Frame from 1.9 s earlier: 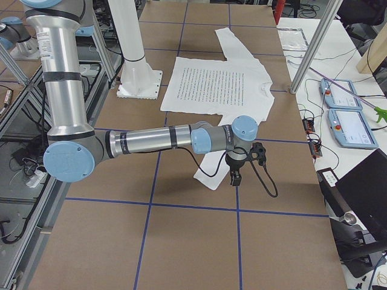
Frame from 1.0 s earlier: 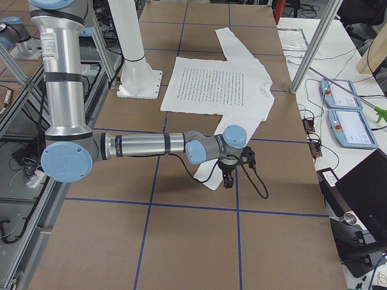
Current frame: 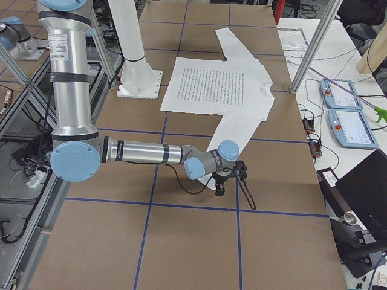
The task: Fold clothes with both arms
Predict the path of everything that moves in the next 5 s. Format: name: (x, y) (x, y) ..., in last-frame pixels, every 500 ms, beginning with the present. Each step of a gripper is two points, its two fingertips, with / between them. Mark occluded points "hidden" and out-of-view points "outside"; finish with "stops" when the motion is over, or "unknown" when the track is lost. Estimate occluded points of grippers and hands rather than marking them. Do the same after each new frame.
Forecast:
white printed long-sleeve shirt: (220, 98) (220, 98) (220, 98) (220, 98) (220, 93) (220, 88) (220, 84) stops
robot's right gripper: (216, 179)/(217, 194) (218, 180)/(217, 194) (215, 185)/(215, 189) (214, 176)/(213, 177) (231, 138)/(231, 138) (248, 91)/(248, 91) (250, 58)/(250, 58) (240, 51)/(240, 51) (239, 49)/(238, 49) (238, 47)/(238, 48) (239, 45)/(238, 49)

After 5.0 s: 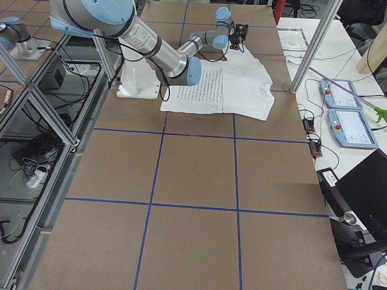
robot's left gripper: outside (220, 4)/(216, 8) (227, 13)/(224, 17) (228, 22)/(226, 26) (225, 27)/(223, 30) (224, 27)/(223, 31) (225, 28)/(224, 31) (226, 30)/(225, 31) (229, 30)/(229, 30) (232, 33)/(232, 33) (230, 49)/(230, 49)
robot's right gripper: (239, 45)/(238, 49) (243, 38)/(239, 50) (247, 52)/(242, 66) (247, 62)/(241, 76) (247, 64)/(240, 79) (246, 63)/(240, 77) (246, 62)/(240, 77) (245, 63)/(239, 77) (244, 64)/(238, 79) (245, 77)/(240, 92) (245, 96)/(241, 112)

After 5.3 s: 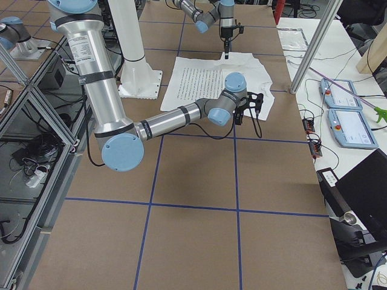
robot's left gripper: (227, 60)/(227, 60) (231, 75)/(231, 75) (229, 88)/(229, 88) (228, 95)/(228, 95) (226, 96)/(226, 97) (226, 91)/(226, 95) (226, 77)/(226, 80) (225, 62)/(224, 64) (224, 56)/(223, 59) (223, 54)/(222, 57) (221, 53)/(220, 55)
robot's right gripper: (244, 106)/(241, 122) (243, 111)/(239, 127) (243, 110)/(240, 126) (242, 107)/(239, 124) (242, 107)/(239, 123) (240, 104)/(235, 120) (224, 95)/(217, 109) (198, 93)/(191, 104) (177, 95)/(170, 105) (169, 98)/(161, 106) (168, 102)/(161, 109)

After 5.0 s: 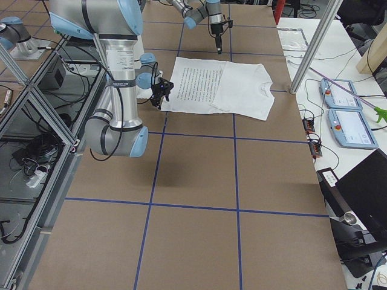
robot's left gripper: (221, 53)/(220, 55) (221, 53)/(220, 55) (221, 53)/(220, 55) (221, 53)/(220, 55) (221, 53)/(220, 55) (221, 53)/(220, 55) (221, 53)/(220, 55) (221, 53)/(220, 55) (221, 53)/(220, 55) (216, 54)/(216, 57) (201, 51)/(202, 56)
robot's right gripper: (168, 102)/(161, 109) (167, 105)/(162, 110) (165, 107)/(163, 110) (165, 105)/(159, 110) (163, 106)/(157, 111) (163, 107)/(158, 111) (162, 108)/(162, 108) (163, 105)/(163, 105) (165, 104)/(165, 104) (165, 101)/(165, 101) (167, 100)/(167, 100)

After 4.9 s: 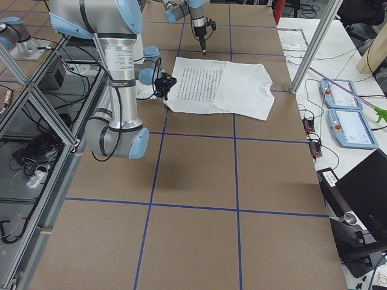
white printed long-sleeve shirt: (218, 88) (218, 88) (218, 88) (218, 88) (218, 88) (218, 88) (217, 87) (214, 86) (211, 84) (211, 83) (215, 82)
robot's left gripper: (204, 51)/(205, 56) (189, 51)/(191, 57) (182, 54)/(184, 60) (179, 56)/(181, 62) (178, 56)/(180, 61) (177, 57)/(179, 61) (176, 59)/(177, 60) (172, 57)/(172, 57) (161, 55)/(161, 55) (163, 51)/(163, 51) (180, 46)/(180, 46)
robot's right gripper: (166, 100)/(166, 100) (167, 99)/(167, 99) (167, 99)/(167, 99) (167, 99)/(167, 99) (167, 99)/(167, 99) (167, 99)/(167, 99) (167, 99)/(167, 99) (166, 99)/(166, 99) (159, 101)/(159, 101) (159, 94)/(159, 94) (169, 88)/(169, 88)

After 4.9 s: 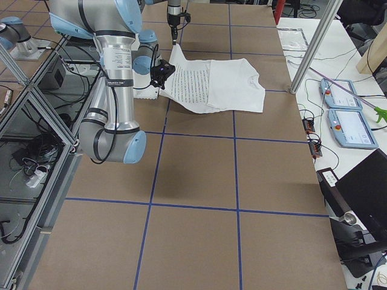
white printed long-sleeve shirt: (213, 82) (221, 83) (228, 83) (232, 83) (234, 83) (235, 83) (236, 84) stops
robot's left gripper: (175, 46)/(175, 46) (199, 51)/(199, 51) (219, 47)/(219, 47) (230, 45)/(230, 45) (238, 49)/(238, 49) (240, 51)/(240, 51) (244, 50)/(244, 50) (247, 51)/(247, 51) stops
robot's right gripper: (164, 89)/(164, 89) (196, 90)/(196, 90) (227, 89)/(227, 89) (249, 88)/(249, 88) (260, 93)/(260, 93) (262, 97)/(262, 97) (265, 102)/(265, 102) (264, 102)/(264, 102) (265, 99)/(264, 101) (255, 92)/(250, 99) (232, 99)/(224, 107)

